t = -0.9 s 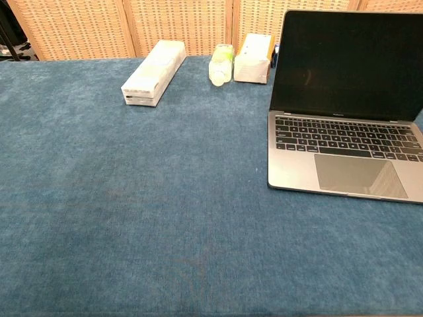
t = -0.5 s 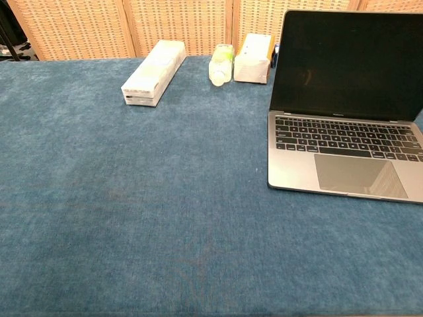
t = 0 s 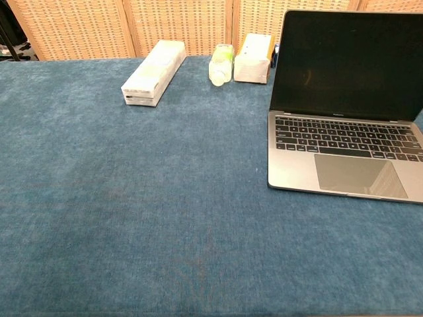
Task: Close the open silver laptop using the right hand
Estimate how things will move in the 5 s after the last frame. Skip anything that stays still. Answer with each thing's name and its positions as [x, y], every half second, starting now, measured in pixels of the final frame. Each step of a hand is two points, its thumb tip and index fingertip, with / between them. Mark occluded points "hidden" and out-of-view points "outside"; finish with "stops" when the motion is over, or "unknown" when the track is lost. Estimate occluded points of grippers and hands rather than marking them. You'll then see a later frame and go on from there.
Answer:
silver laptop: [350, 108] [350, 108] [350, 108] [350, 108] [350, 108] [351, 108] [351, 111] [351, 114] [351, 118] [352, 126] [352, 136]
right robot hand: outside outside outside [388, 73]/[352, 0] [375, 65]/[341, 1] [378, 67]/[346, 11] [382, 74]/[351, 20] [385, 81]/[352, 26] [393, 91]/[357, 36] [408, 113]/[371, 55] [415, 131]/[376, 75]

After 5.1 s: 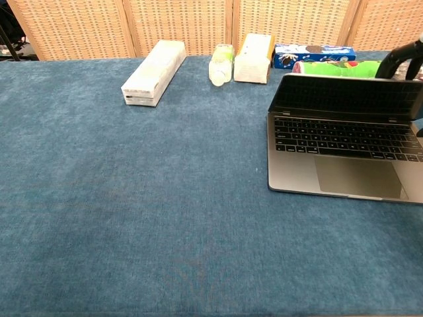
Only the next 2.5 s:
silver laptop: [352, 138] [352, 146] [352, 155] stops
right robot hand: [417, 135]/[377, 81] [422, 151]/[385, 98] [422, 181]/[388, 130] [422, 214]/[387, 162] [422, 225]/[384, 170] [422, 159]/[387, 99]

